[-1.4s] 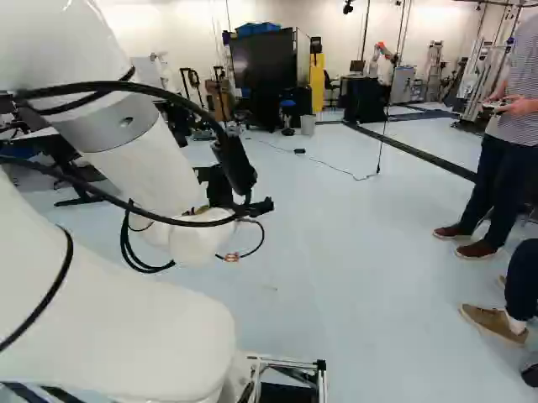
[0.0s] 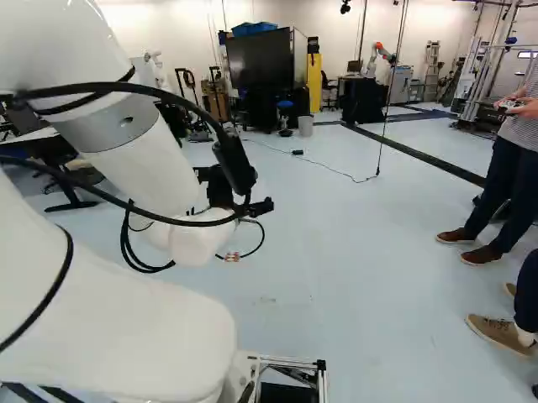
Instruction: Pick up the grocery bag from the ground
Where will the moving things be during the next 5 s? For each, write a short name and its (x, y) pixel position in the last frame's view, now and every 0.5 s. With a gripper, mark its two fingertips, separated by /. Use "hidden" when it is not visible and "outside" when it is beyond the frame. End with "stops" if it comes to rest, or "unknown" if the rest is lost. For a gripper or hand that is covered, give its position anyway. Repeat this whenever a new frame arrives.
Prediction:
brown paper grocery bag: hidden hidden hidden (207, 260) (221, 265) (235, 270) (250, 279) (253, 294) stops
robot's right gripper: (232, 199)/(270, 200) (232, 199)/(270, 200) (232, 199)/(270, 200) (232, 199)/(270, 200) (232, 199)/(270, 200) (232, 199)/(270, 200) (232, 199)/(270, 200) (234, 197)/(271, 197) (239, 191)/(274, 191) (245, 196)/(277, 197) (247, 205)/(277, 206)

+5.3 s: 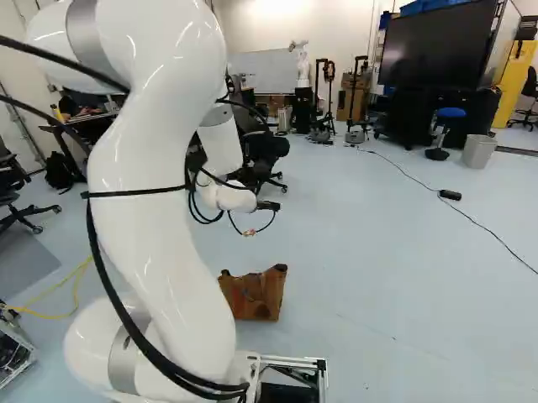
robot's right gripper: (247, 210)/(276, 210) (244, 220)/(272, 218) (244, 231)/(271, 228) (246, 241)/(271, 230) (248, 251)/(267, 232) (252, 264)/(264, 241) (257, 275)/(261, 250) (258, 280)/(261, 255) (258, 284)/(262, 260) (259, 289)/(262, 265) (260, 293)/(263, 269)

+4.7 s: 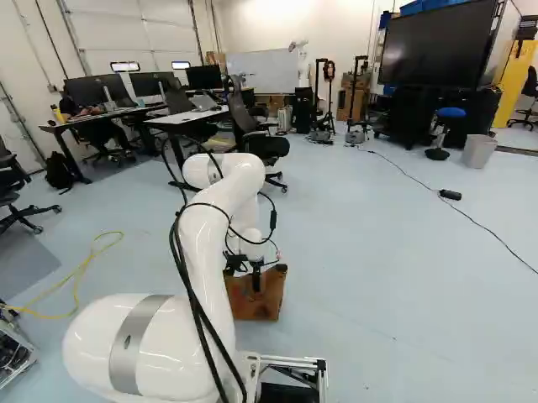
brown paper grocery bag: (253, 294) (254, 294) (254, 294) (255, 293) (253, 290) (252, 287) (250, 286) (249, 285) (247, 286) (245, 285) (243, 284)
robot's right gripper: (259, 291)/(262, 266) (260, 294)/(263, 270) (261, 289)/(262, 278) (261, 281)/(261, 280) (260, 278)/(260, 277) (256, 276)/(257, 275) (254, 275)/(254, 273) (252, 274)/(253, 272) (251, 272)/(251, 271) (249, 271)/(249, 270) (247, 269)/(247, 268)

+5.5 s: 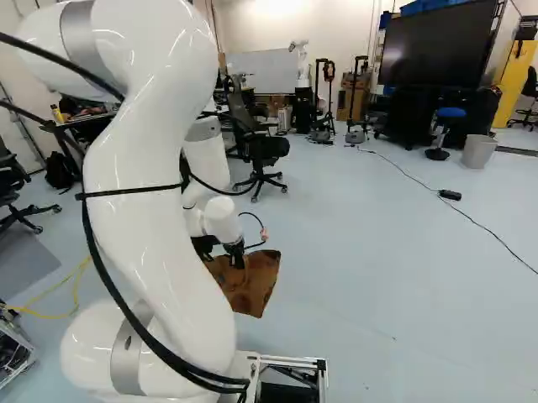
brown paper grocery bag: (241, 282) (239, 279) (235, 277) (233, 275) (232, 272) (233, 266) (235, 258) (235, 240) (236, 221) (238, 207) (239, 198)
robot's right gripper: (244, 267)/(245, 266) (242, 265)/(242, 264) (239, 263)/(240, 261) (238, 259)/(238, 258) (238, 257)/(238, 256) (239, 252)/(239, 250) (240, 244)/(241, 242) (243, 232)/(244, 231) (246, 220)/(247, 219) (248, 210)/(250, 209) (250, 203)/(252, 203)

